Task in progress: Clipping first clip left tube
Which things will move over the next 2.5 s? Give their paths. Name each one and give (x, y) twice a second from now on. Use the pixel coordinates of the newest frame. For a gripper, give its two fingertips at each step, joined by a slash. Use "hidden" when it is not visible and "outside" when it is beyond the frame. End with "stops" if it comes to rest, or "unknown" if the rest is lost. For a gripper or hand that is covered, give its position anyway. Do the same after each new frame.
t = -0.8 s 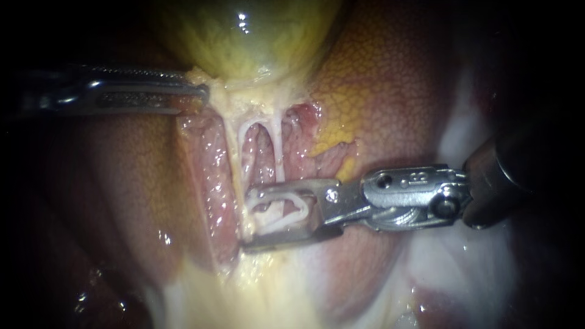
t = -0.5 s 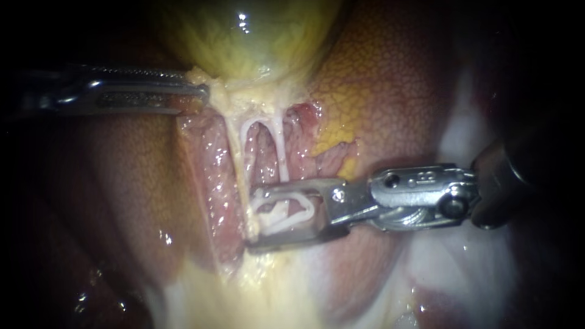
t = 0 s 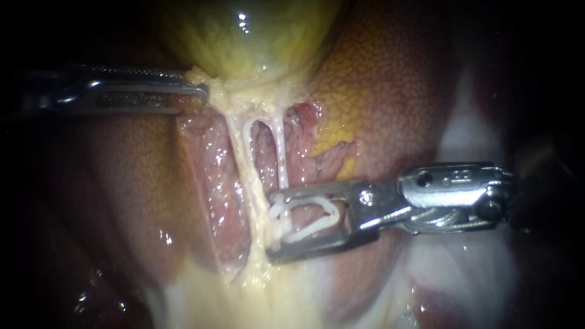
white surgical clip: (304, 218) (306, 207) (303, 198) (271, 217) (260, 243) (257, 248)
right gripper: (271, 196)/(271, 257) (275, 187)/(273, 244) (273, 180)/(272, 238) (239, 201)/(243, 256) (220, 235)/(235, 286) (215, 252)/(224, 276)

